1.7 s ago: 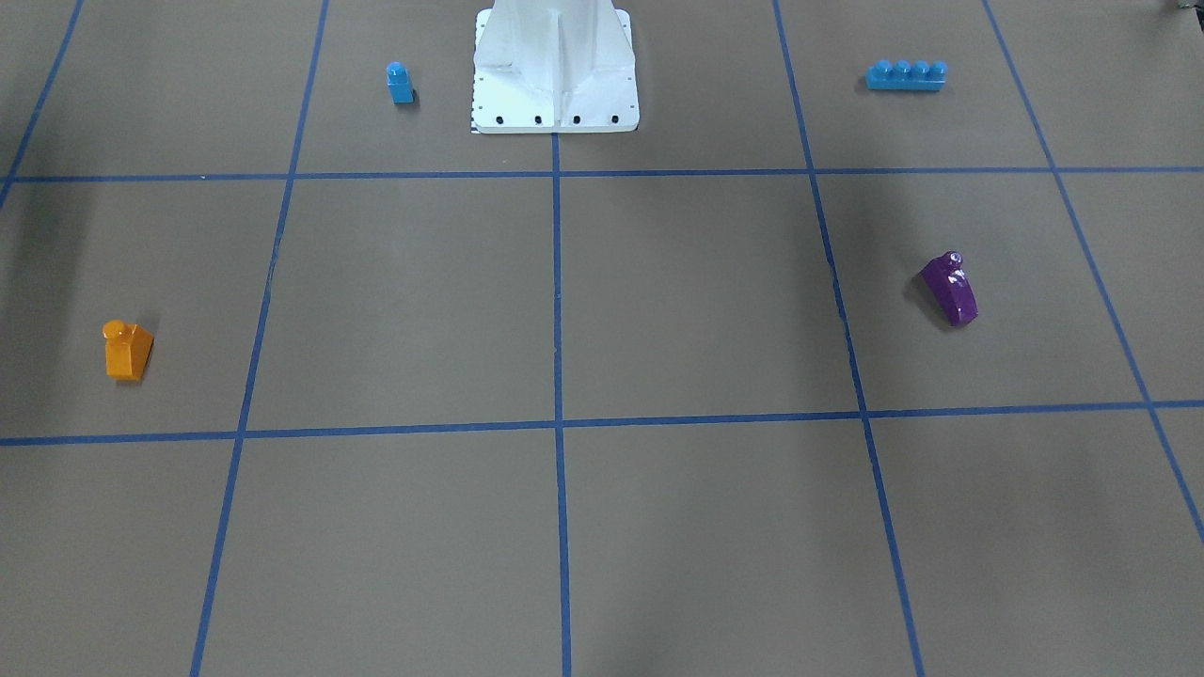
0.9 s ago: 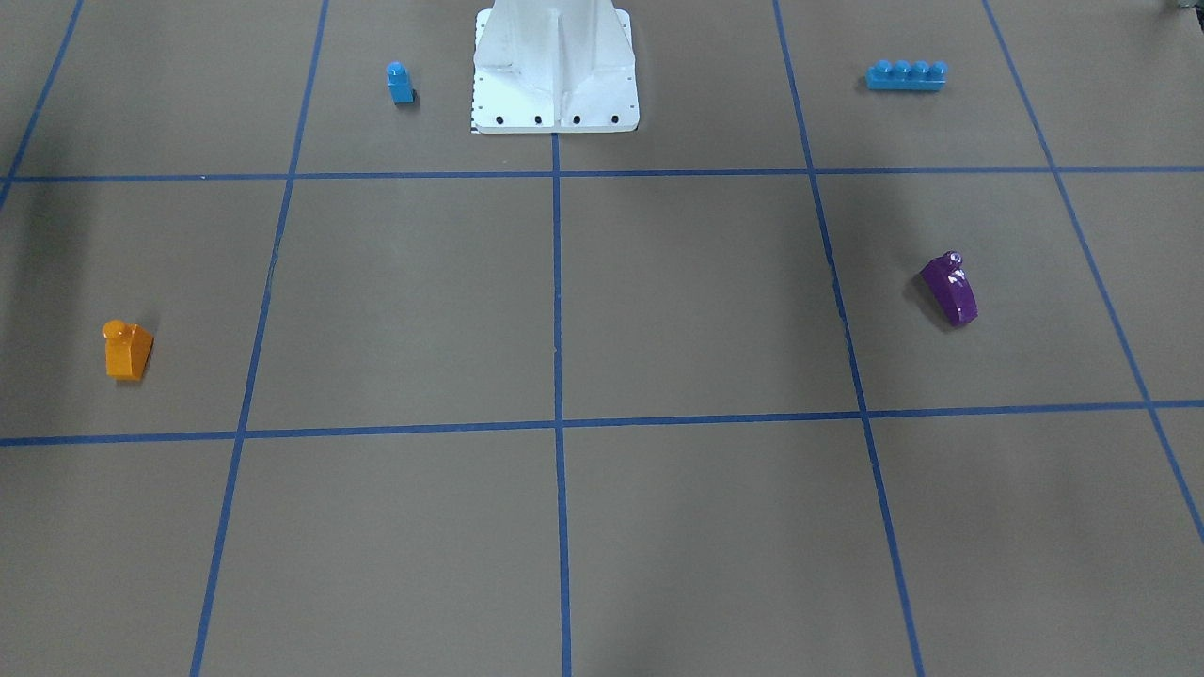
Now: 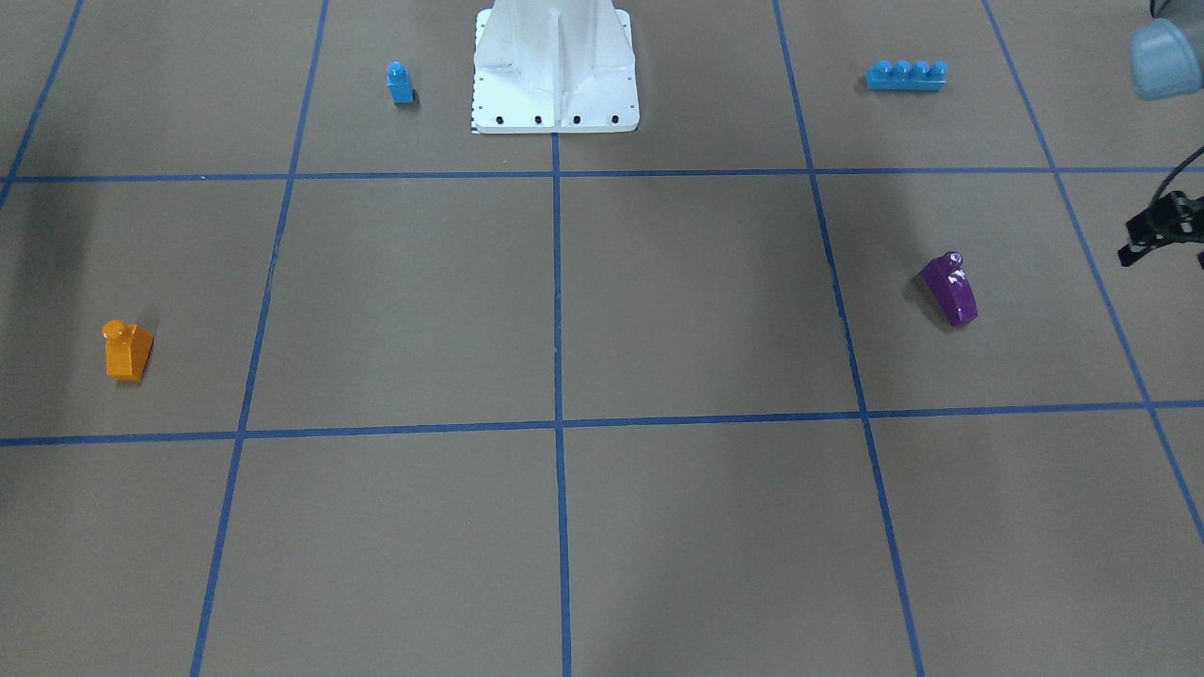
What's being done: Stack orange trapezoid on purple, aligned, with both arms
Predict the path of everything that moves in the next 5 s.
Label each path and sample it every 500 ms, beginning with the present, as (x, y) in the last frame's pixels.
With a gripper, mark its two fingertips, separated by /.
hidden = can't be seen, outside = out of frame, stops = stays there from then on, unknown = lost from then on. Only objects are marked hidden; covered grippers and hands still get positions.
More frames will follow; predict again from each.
purple trapezoid block: (950, 290) (950, 290) (950, 290) (950, 290) (950, 290) (938, 285) (900, 283) (764, 297) (628, 312) (562, 333) (546, 359)
robot's left gripper: (1201, 266)/(1126, 261) (1042, 251)/(982, 258) (999, 261)/(942, 271) (978, 275)/(922, 287) (982, 279)/(929, 293) (959, 283)/(937, 289) (926, 275)/(903, 276) (835, 296)/(810, 288) (656, 298)/(633, 286) (560, 349)/(541, 335) (560, 365)/(543, 351)

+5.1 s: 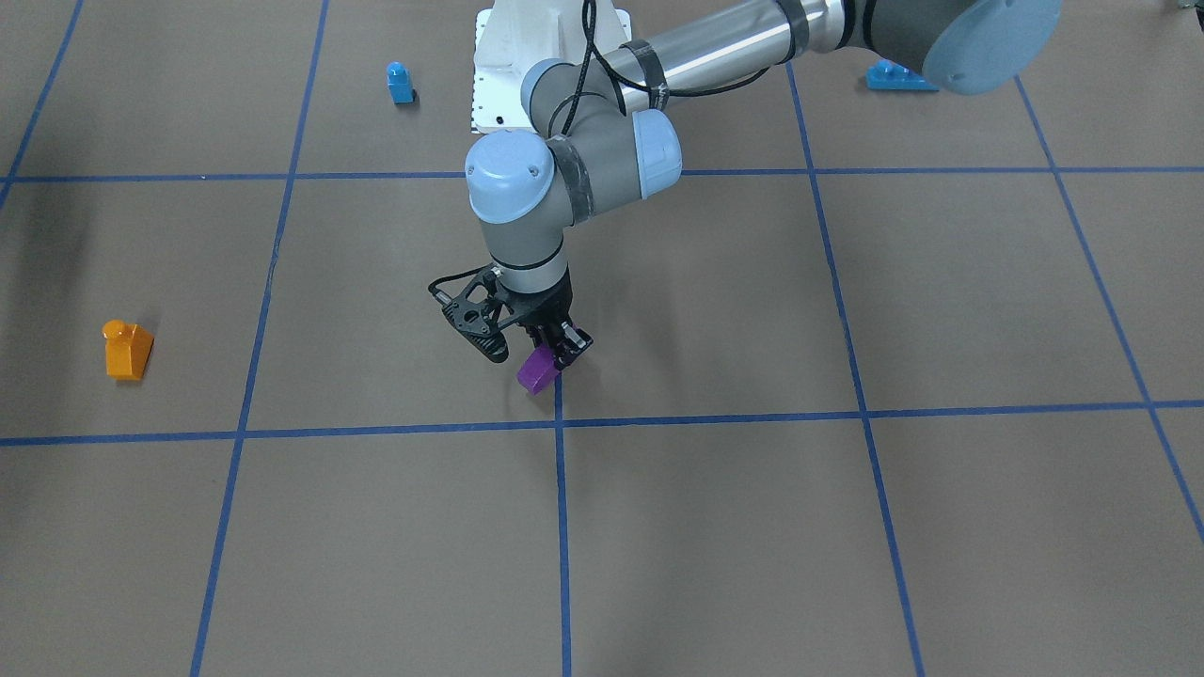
robot's left gripper: (561, 366)/(544, 352) (566, 378)/(550, 363) (575, 391)/(532, 357) (576, 395)/(517, 359) (689, 374)/(609, 338) (786, 365)/(702, 328) (795, 362)/(710, 326) stops
robot's right gripper: outside outside outside outside outside (125, 314)/(56, 314) (167, 325)/(101, 324) (172, 336)/(107, 336) (156, 342)/(119, 342) (139, 349)/(102, 349) (145, 358)/(106, 358)

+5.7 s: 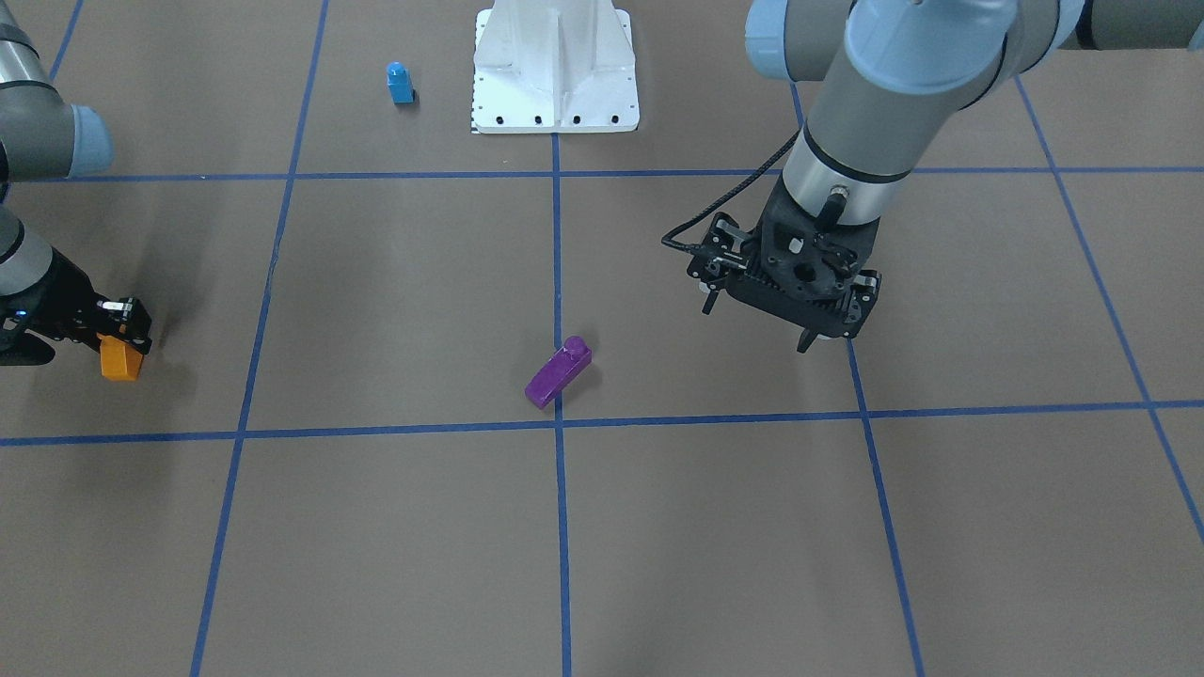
orange trapezoid block: (124, 352) (124, 352) (123, 349) (153, 365) (199, 390) (339, 385) (440, 376) (494, 364) (548, 351) (557, 350) (560, 351)
robot's left gripper: (796, 347)/(711, 312) (795, 345)/(709, 309) (793, 341)/(708, 306) (802, 340)/(716, 306) (902, 367)/(812, 332) (1047, 381)/(953, 347) (1122, 372)/(1030, 342) stops
robot's right gripper: (151, 352)/(114, 352) (150, 349)/(114, 349) (147, 347)/(118, 347) (133, 354)/(109, 353) (221, 386)/(194, 380) (362, 372)/(335, 364) (511, 376)/(488, 361) (572, 362)/(553, 344) (578, 360)/(562, 340) stops

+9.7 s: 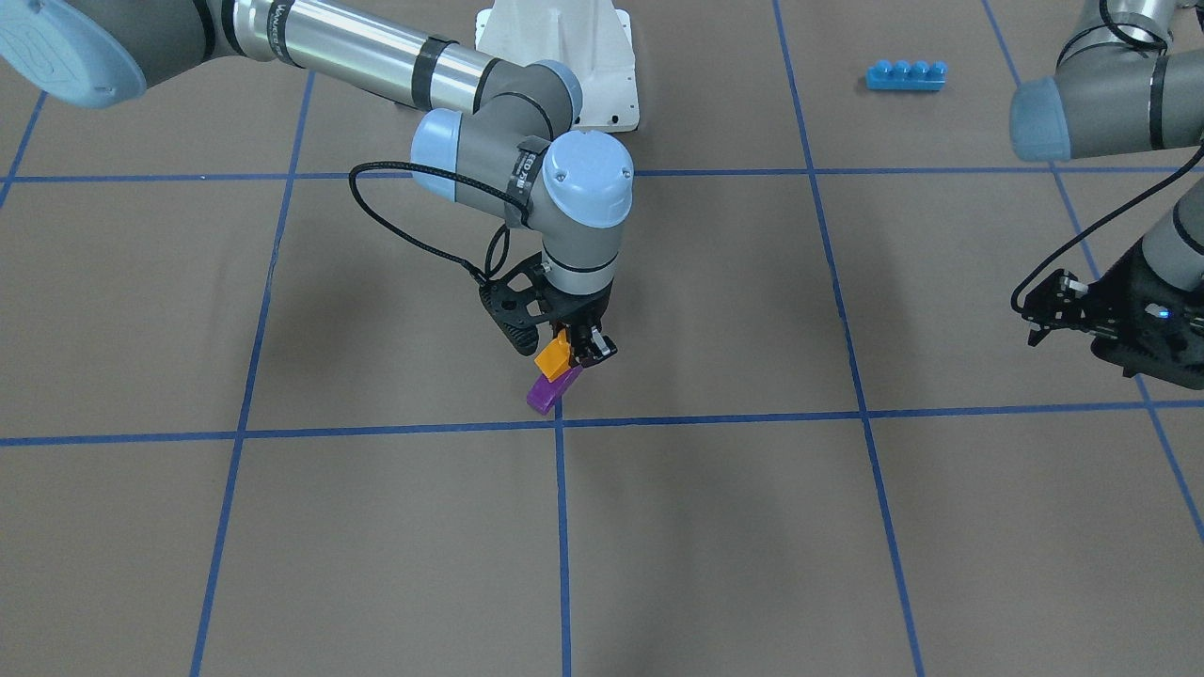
robot's left gripper: (1122, 370)/(1034, 341) (1122, 370)/(1035, 341) (1122, 370)/(1035, 341) (1122, 371)/(1034, 341) (1118, 368)/(1031, 339) (1166, 349)/(1076, 322) outside/(1195, 279) outside outside outside outside
robot's right gripper: (580, 368)/(565, 349) (579, 368)/(565, 349) (581, 370)/(563, 346) (597, 375)/(556, 325) (535, 326)/(483, 278) (308, 304)/(233, 270) (13, 337)/outside outside outside outside outside

